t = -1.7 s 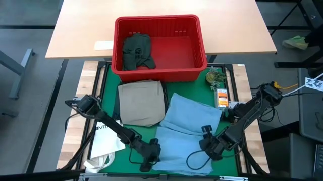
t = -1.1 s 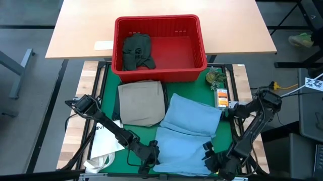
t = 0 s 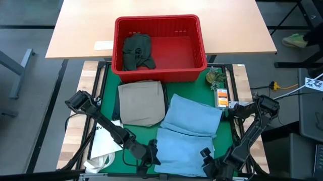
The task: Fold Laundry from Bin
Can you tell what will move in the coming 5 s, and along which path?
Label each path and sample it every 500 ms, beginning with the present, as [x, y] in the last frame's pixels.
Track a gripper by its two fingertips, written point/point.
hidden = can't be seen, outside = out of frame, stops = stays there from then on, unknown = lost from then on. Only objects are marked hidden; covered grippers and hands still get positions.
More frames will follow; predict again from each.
left gripper: [161, 162]/[159, 165] [162, 162]/[161, 167] [164, 162]/[162, 168] [165, 162]/[163, 168] [165, 161]/[163, 168] [165, 161]/[163, 168] [165, 161]/[163, 168] [165, 161]/[163, 168] [165, 161]/[163, 168] [165, 161]/[164, 168] [155, 164]/[152, 171]
right gripper: [201, 166]/[204, 171] [202, 168]/[205, 173] [203, 170]/[205, 175] [202, 173]/[205, 177] [202, 174]/[204, 179] [203, 171]/[205, 177] [200, 170]/[201, 176] [198, 170]/[198, 176] [197, 170]/[198, 174] [195, 168]/[195, 171] [187, 166]/[187, 169]

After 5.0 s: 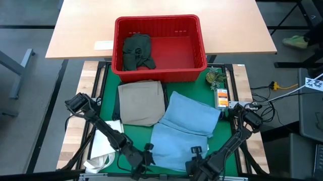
light blue jeans: [184, 134] [183, 134] [183, 134] [183, 134] [183, 134] [183, 134] [183, 134] [183, 138] [184, 146] [188, 155] [196, 151]
left gripper: [155, 164]/[152, 171] [155, 159]/[152, 168] [154, 156]/[151, 166] [152, 158]/[149, 168] [153, 156]/[150, 165] [153, 155]/[151, 161] [152, 157]/[151, 160] [151, 163]/[150, 165] [153, 169]/[152, 171] [158, 170]/[157, 172] [168, 155]/[167, 157]
right gripper: [187, 166]/[187, 169] [185, 166]/[186, 168] [184, 165]/[185, 168] [184, 165]/[185, 168] [184, 165]/[185, 168] [184, 165]/[184, 168] [184, 166]/[184, 168] [186, 169]/[187, 171] [189, 172]/[189, 174] outside [207, 178]/[209, 180]

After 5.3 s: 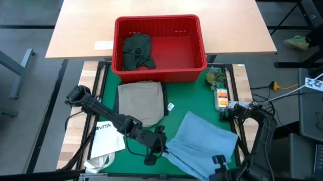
light blue jeans: [201, 147] [200, 149] [200, 151] [201, 151] [204, 149] [208, 149] [210, 150] stops
left gripper: [169, 151]/[168, 153] [172, 148]/[171, 150] [175, 146]/[174, 148] [181, 139]/[180, 141] [190, 129]/[189, 131] [195, 124]/[194, 127] [195, 115]/[195, 120] [195, 119]/[195, 126] [192, 141]/[189, 149] [191, 147]/[186, 154] [192, 137]/[190, 143]
right gripper: [210, 176]/[211, 179] [216, 175]/[217, 178] [221, 174]/[222, 176] [222, 172]/[223, 174] [221, 169]/[222, 171] [221, 165]/[222, 168] [221, 166]/[222, 169] [223, 165]/[224, 170] stops

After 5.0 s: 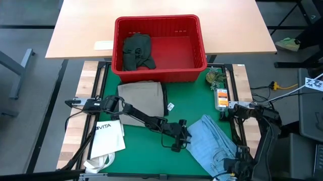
light blue jeans: [212, 148] [207, 148] [203, 148] [199, 148] [198, 148] [198, 148] [198, 148] [198, 147] [198, 145] stops
left gripper: [192, 137]/[190, 143] [186, 138]/[185, 143] [181, 140]/[179, 144] [176, 142]/[174, 144] [175, 143]/[174, 145] [174, 143]/[173, 146] [174, 143]/[173, 146] [175, 142]/[174, 145] [174, 142]/[173, 147] [173, 135]/[171, 141] [172, 133]/[170, 139]
right gripper: [224, 163]/[225, 169] [210, 150]/[211, 157] [196, 136]/[198, 144] [185, 124]/[187, 132] [186, 115]/[188, 123] [183, 110]/[185, 118] [180, 114]/[182, 121] [183, 115]/[185, 118] [183, 112]/[184, 115] [183, 111]/[185, 116] [180, 110]/[181, 117]

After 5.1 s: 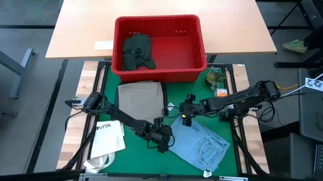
light blue jeans: [197, 144] [197, 144] [197, 144] [197, 144] [197, 144] [197, 144] [196, 145] [196, 147] [196, 149] stops
left gripper: [172, 132]/[170, 138] [172, 133]/[170, 139] [172, 134]/[171, 138] [172, 136]/[171, 139] [172, 136]/[171, 139] [171, 138]/[170, 140] [169, 140]/[168, 142] [169, 142]/[168, 144] [169, 144]/[168, 146] [169, 145]/[168, 148] [171, 146]/[170, 149]
right gripper: [179, 110]/[181, 117] [178, 113]/[180, 118] [181, 113]/[182, 116] [180, 111]/[181, 114] [174, 115]/[176, 119] [174, 115]/[176, 121] [174, 115]/[176, 121] [174, 115]/[176, 122] [173, 115]/[175, 122] [183, 127]/[185, 135] [199, 149]/[202, 157]

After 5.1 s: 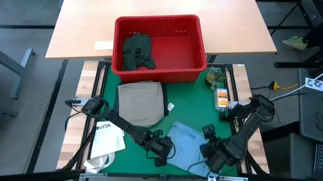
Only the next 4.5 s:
left gripper: [171, 146]/[170, 149] [172, 146]/[171, 149] [172, 146]/[171, 148] [174, 146]/[173, 148] [176, 145]/[176, 148] [178, 139]/[178, 145] [181, 136]/[180, 142] [182, 134]/[182, 140] [181, 139]/[180, 145] [181, 144]/[179, 150]
right gripper: [202, 153]/[206, 161] [206, 151]/[209, 158] [210, 149]/[211, 155] [211, 147]/[212, 151] [211, 146]/[212, 149] [209, 145]/[210, 151] [206, 143]/[207, 152] [205, 143]/[206, 151] [207, 147]/[208, 155] [208, 152]/[210, 160]

